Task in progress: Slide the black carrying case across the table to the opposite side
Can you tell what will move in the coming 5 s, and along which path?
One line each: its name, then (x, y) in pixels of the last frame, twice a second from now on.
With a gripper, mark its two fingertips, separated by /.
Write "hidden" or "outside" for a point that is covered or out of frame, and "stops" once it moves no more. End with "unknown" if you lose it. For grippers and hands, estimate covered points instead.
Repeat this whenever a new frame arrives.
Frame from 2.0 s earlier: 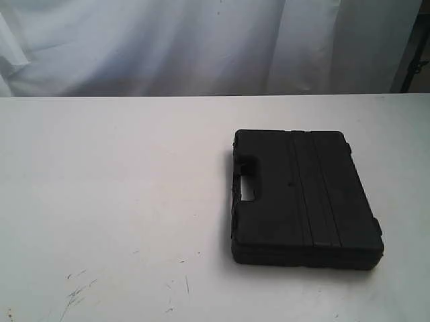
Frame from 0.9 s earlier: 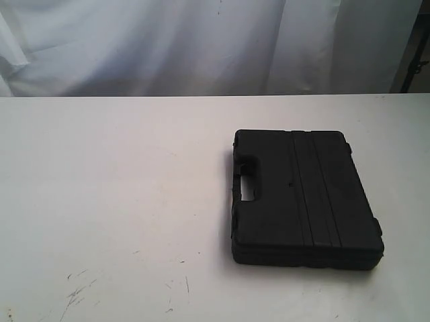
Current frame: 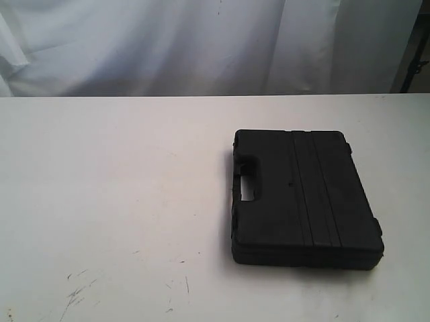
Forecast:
black carrying case: (302, 197) (302, 197) (302, 197) (302, 197) (302, 197) (302, 197) (302, 197) (302, 197) (302, 197) (295, 199) (272, 204)
robot's right gripper: outside outside (415, 145)/(415, 145) (324, 150)/(324, 150) (254, 168)/(254, 168) (234, 168)/(234, 168) (236, 181)/(241, 182) (226, 180)/(247, 182) (231, 189)/(245, 190) (226, 193)/(235, 193) (198, 201)/(208, 201)

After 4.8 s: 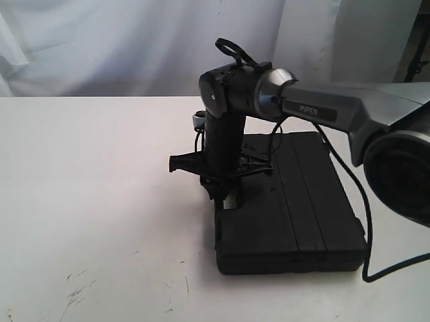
black carrying case: (283, 201) (255, 208) (232, 208) (210, 203) (199, 199) (194, 198) stops
robot's right gripper: (211, 198)/(220, 198) (182, 203)/(192, 204) (160, 197)/(169, 199) (143, 194)/(153, 196) (131, 184)/(140, 186) (127, 179)/(144, 184) (148, 116)/(148, 116) (137, 78)/(137, 78) (139, 78)/(139, 78) (194, 86)/(194, 86) (289, 78)/(289, 78)

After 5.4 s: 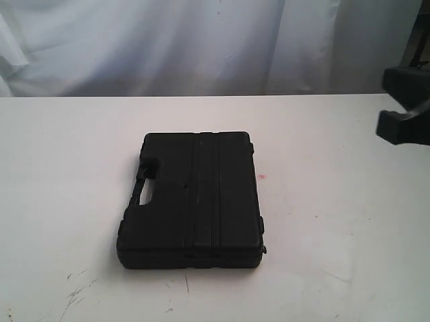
robot's right gripper: (395, 74)/(395, 74) outside outside outside outside outside outside outside stops

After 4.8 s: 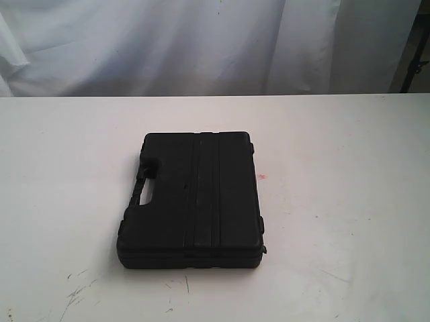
robot's left gripper: outside outside outside outside outside outside outside outside (62, 148)/(62, 148) (125, 154)/(127, 154) (125, 180)/(149, 180)

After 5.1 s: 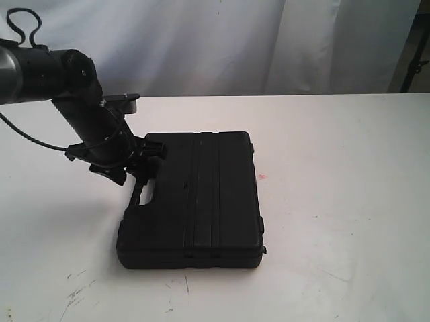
black carrying case: (193, 199) (193, 199) (188, 202) (152, 202) (117, 202) (94, 203) stops
robot's left gripper: (127, 182)/(150, 182) (132, 195)/(154, 194) (141, 195)/(149, 195) (102, 198)/(110, 198) (59, 196)/(67, 196) (46, 197)/(54, 197) (32, 194)/(57, 194) (40, 141)/(49, 140) (6, 90)/(6, 90) outside outside

